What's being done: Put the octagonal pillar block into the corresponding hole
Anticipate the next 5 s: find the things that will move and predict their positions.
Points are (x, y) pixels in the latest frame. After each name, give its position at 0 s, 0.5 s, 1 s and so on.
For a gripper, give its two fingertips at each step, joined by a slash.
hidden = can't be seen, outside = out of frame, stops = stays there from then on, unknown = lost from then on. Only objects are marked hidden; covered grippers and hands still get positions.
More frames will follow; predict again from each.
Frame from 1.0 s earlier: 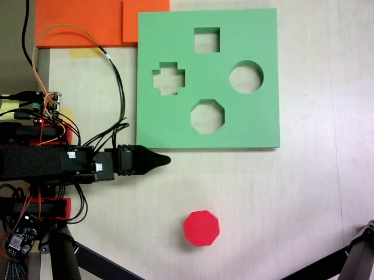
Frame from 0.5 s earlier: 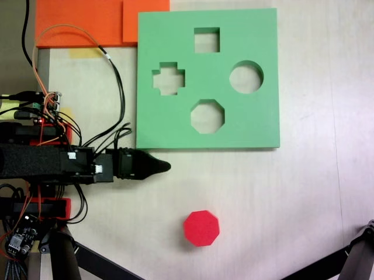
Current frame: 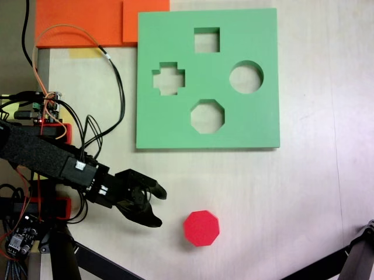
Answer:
red octagonal block: (201, 228) (201, 228) (201, 228) (201, 228) (201, 227) (201, 227) (207, 198) (209, 143) (207, 113) (206, 108) (207, 111)
gripper: (163, 219)/(164, 201) (169, 219)/(172, 202) (193, 234)/(192, 206) (194, 249)/(191, 210) (203, 253)/(200, 215) (201, 250)/(201, 215) (199, 221)/(202, 189) (199, 158)/(197, 126) (207, 130)/(204, 99) (205, 123)/(202, 92) (206, 127)/(203, 96)

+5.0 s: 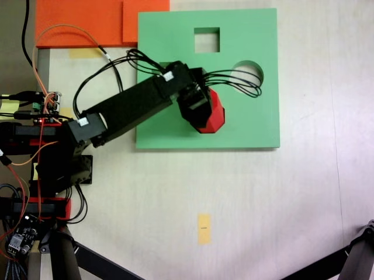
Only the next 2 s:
gripper: (206, 127)/(203, 96) (208, 133)/(205, 98) (209, 119)/(181, 114) (175, 166)/(159, 168) (170, 168)/(156, 169)

